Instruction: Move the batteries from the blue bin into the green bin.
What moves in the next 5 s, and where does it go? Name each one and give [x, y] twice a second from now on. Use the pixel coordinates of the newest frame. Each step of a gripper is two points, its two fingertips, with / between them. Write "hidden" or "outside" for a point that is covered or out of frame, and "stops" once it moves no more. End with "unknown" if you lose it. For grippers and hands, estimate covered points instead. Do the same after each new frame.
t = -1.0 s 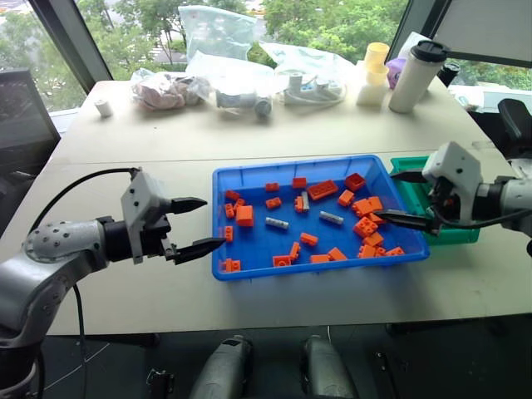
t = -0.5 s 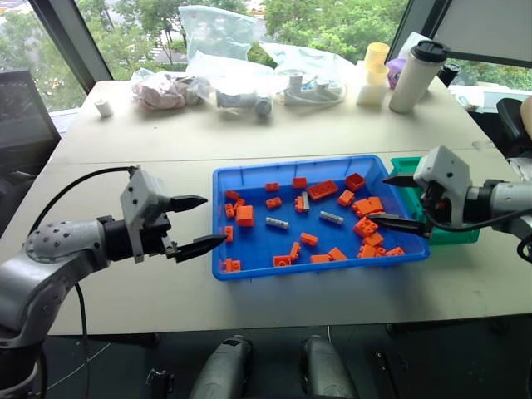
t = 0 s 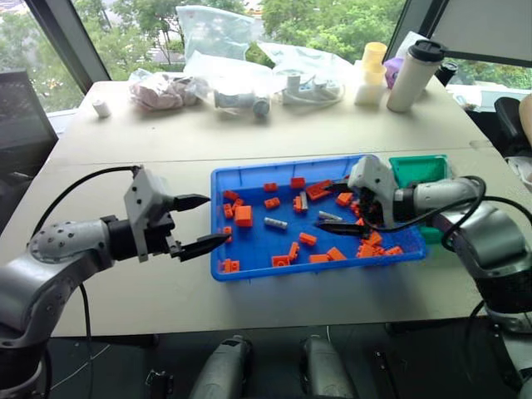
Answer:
gray battery: [277, 223] [277, 223] [276, 221] [386, 177] hidden hidden hidden hidden hidden hidden hidden
gray battery: [304, 200] hidden hidden [304, 200] [304, 200] [304, 200] [304, 200] [304, 200] [298, 197] [333, 183] [443, 165]
small orange brick: [298, 204] [298, 204] hidden [298, 204] [298, 204] [298, 204] [298, 204] [298, 204] [288, 203] [279, 212] [279, 212]
left gripper: [211, 199]/[231, 235] [213, 202]/[234, 239] [211, 205]/[233, 242] [220, 192]/[239, 230] [239, 169]/[259, 208] [229, 188]/[246, 225] [223, 197]/[240, 234] [222, 197]/[241, 234] [221, 196]/[242, 232] [226, 192]/[245, 230] [243, 189]/[260, 228]
right gripper: [323, 188]/[313, 224] [288, 212]/[279, 243] [279, 216]/[275, 227] [389, 176]/[386, 183] [439, 169]/[422, 194] [376, 157]/[352, 187] [317, 193]/[301, 221] [305, 196]/[292, 221] [303, 196]/[298, 203] [341, 184]/[338, 191] [439, 169]/[433, 179]

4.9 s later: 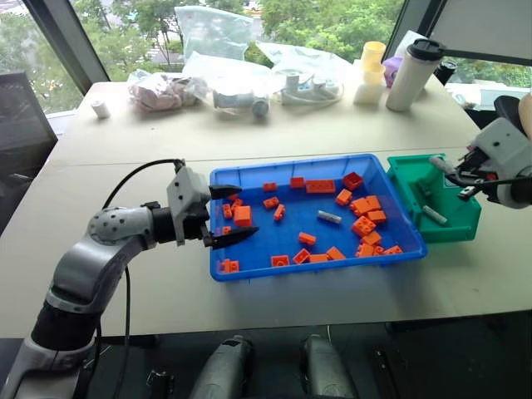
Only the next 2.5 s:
gray battery: [443, 165] hidden hidden hidden [417, 193] [417, 193]
gray battery: [331, 217] [331, 217] [331, 217] [329, 218] [392, 177] [440, 162]
gray battery: [436, 215] hidden hidden hidden [425, 205] [425, 205]
right gripper: [449, 166]/[445, 175] [398, 178]/[387, 199] [347, 190]/[330, 223] [327, 208]/[319, 221] [383, 172]/[379, 178] [433, 156]/[429, 162]

